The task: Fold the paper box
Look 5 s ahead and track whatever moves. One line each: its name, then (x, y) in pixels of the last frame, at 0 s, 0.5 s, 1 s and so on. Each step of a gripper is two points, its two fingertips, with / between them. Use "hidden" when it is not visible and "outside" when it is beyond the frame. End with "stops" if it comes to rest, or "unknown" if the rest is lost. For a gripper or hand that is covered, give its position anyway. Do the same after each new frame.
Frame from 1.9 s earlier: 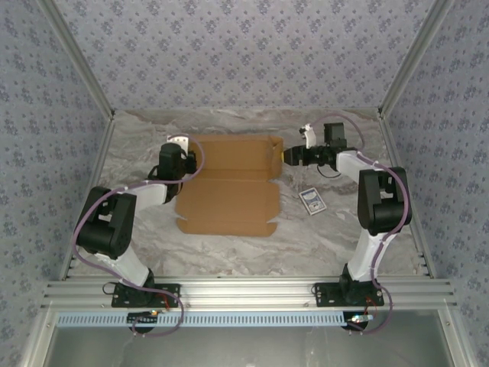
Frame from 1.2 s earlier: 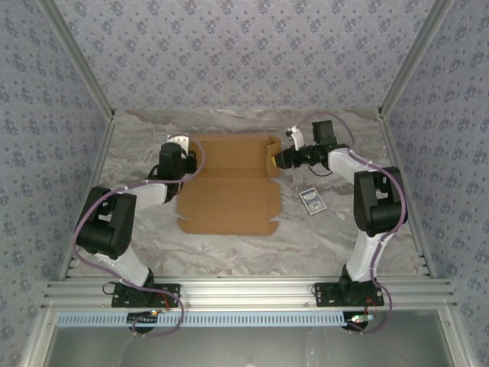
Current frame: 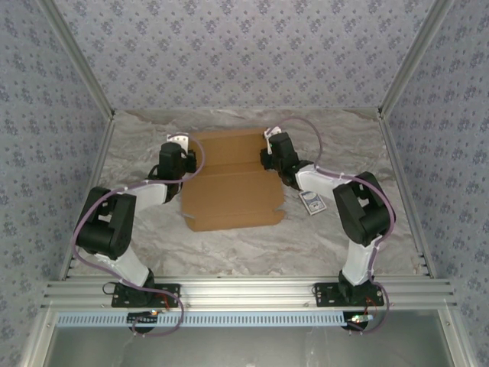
robot's right gripper: (266, 150)/(270, 149) (269, 145)/(272, 144) (272, 146)/(276, 146) (270, 148)/(278, 147) (269, 149)/(275, 148) (272, 147)/(277, 146) (270, 148)/(279, 148) (264, 157)/(281, 154) (272, 141)/(291, 138) (269, 132)/(282, 131) (270, 139)/(278, 139)

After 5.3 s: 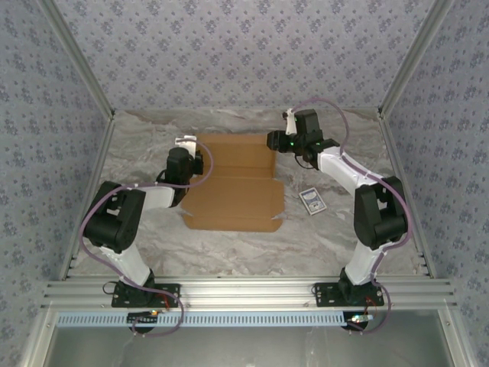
brown cardboard box: (234, 183) (233, 182) (230, 189) (225, 199) (228, 194) (227, 191) (227, 188) (245, 175) (254, 163) (223, 165) (211, 166)
robot's left gripper: (194, 150)/(195, 150) (190, 153)/(191, 153) (188, 153)/(189, 153) (193, 166)/(193, 166) (195, 173)/(197, 173) (199, 149)/(210, 154) (175, 123)/(189, 126) (148, 145)/(163, 144) (149, 160)/(164, 156) (152, 167)/(167, 163) (141, 166)/(158, 161)
robot's right gripper: (269, 139)/(279, 139) (276, 131)/(293, 131) (280, 143)/(299, 141) (268, 148)/(285, 139) (270, 148)/(287, 139) (265, 162)/(281, 154) (245, 173)/(258, 165) (256, 163)/(266, 160) (280, 169)/(293, 171) (244, 185)/(257, 186) (270, 180)/(289, 180)

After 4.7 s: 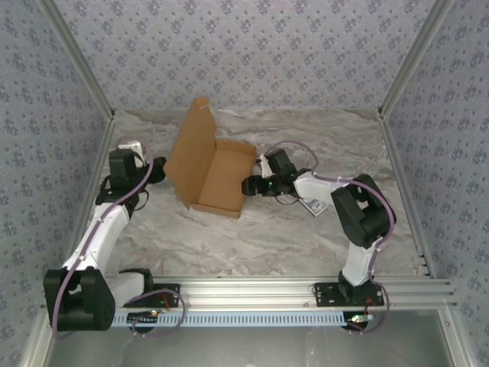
deck of playing cards: (314, 203) (310, 206) (306, 208) (301, 210) (297, 212) (292, 214) (291, 213) (288, 208) (264, 186) (236, 173) (229, 174)
robot's left gripper: (147, 166)/(163, 161) (137, 167)/(155, 161) (137, 166)/(154, 159) (137, 165)/(155, 159) (138, 166)/(156, 159) (138, 166)/(156, 160) (139, 166)/(156, 160) (140, 165)/(157, 159) (140, 166)/(157, 160) (134, 167)/(152, 160) (132, 169)/(150, 161)
robot's right gripper: (243, 189)/(258, 189) (294, 177)/(316, 181) (298, 194)/(320, 197) (285, 205)/(307, 204) (284, 203)/(308, 204) (278, 220)/(300, 216) (278, 216)/(301, 213) (280, 212)/(296, 211) (249, 180)/(264, 179) (222, 175)/(237, 173) (217, 173)/(237, 170)

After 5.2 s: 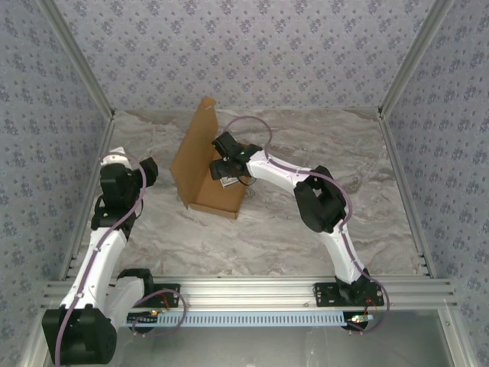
brown cardboard box: (212, 167) (212, 167) (212, 167) (212, 167) (210, 167) (212, 164) (223, 157) (230, 154) stops
deck of playing cards: (227, 174) (227, 174) (227, 174) (227, 174) (225, 176) (229, 177) (237, 176) (241, 177) stops
robot's left gripper: (130, 167)/(148, 160) (132, 167)/(150, 160) (137, 172)/(153, 165) (151, 203)/(162, 194) (170, 215)/(178, 209) (179, 212)/(185, 207) (182, 199)/(190, 192) (179, 183)/(189, 175) (170, 181)/(181, 172) (156, 179)/(168, 171) (158, 160)/(173, 159)
robot's right gripper: (218, 171)/(239, 167) (242, 145)/(263, 141) (240, 152)/(258, 147) (236, 147)/(251, 143) (235, 152)/(249, 148) (243, 161)/(257, 158) (256, 165)/(271, 164) (261, 178)/(278, 178) (262, 186)/(282, 187) (280, 161)/(301, 160) (279, 133)/(295, 125)

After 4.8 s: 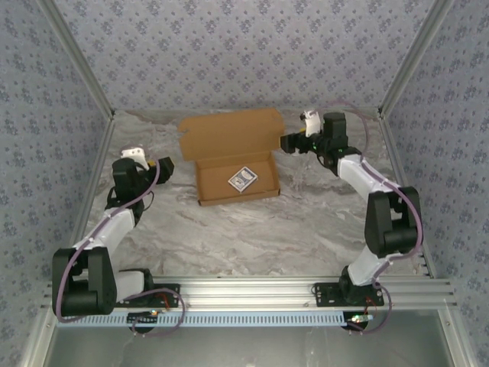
brown cardboard box: (234, 156) (234, 156) (234, 156) (232, 154) (229, 153) (228, 154) (230, 154) (235, 157) (238, 164) (240, 173) (239, 179)
deck of playing cards: (243, 179) (243, 179) (243, 179) (241, 179) (239, 179) (237, 179) (239, 178) (244, 179) (246, 183) (246, 188) (246, 189)
robot's left gripper: (154, 162)/(168, 159) (165, 147)/(180, 149) (177, 138)/(189, 141) (187, 138)/(190, 139) (186, 138)/(188, 138) (182, 139)/(186, 138) (186, 140)/(186, 140) (193, 142)/(193, 142) (198, 152)/(198, 152) (197, 161)/(197, 161) (196, 168)/(197, 168)
robot's right gripper: (282, 137)/(300, 132) (276, 137)/(288, 127) (274, 131)/(280, 124) (271, 129)/(275, 126) (266, 129)/(269, 128) (264, 131)/(267, 131) (266, 131)/(268, 130) (272, 130)/(273, 130) (276, 140)/(278, 140) (277, 151)/(278, 151) (277, 161)/(279, 161)

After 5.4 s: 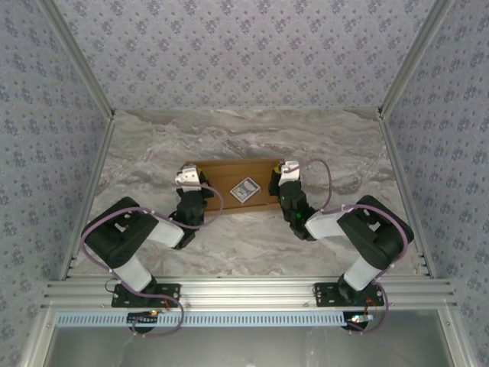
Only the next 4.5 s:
robot's left gripper: (196, 170)/(197, 170) (198, 173)/(198, 173) (199, 173)/(199, 173) (199, 173)/(199, 173) (199, 173)/(199, 173) (193, 186)/(201, 186) (179, 194)/(192, 193) (166, 183)/(181, 180) (191, 182)/(206, 180) (195, 182)/(208, 180)
robot's right gripper: (277, 168)/(280, 168) (280, 177)/(284, 177) (283, 171)/(293, 170) (267, 137)/(285, 132) (245, 152)/(259, 143) (246, 159)/(260, 150) (248, 163)/(261, 154) (253, 175)/(265, 167) (255, 184)/(268, 175) (274, 172)/(288, 168)

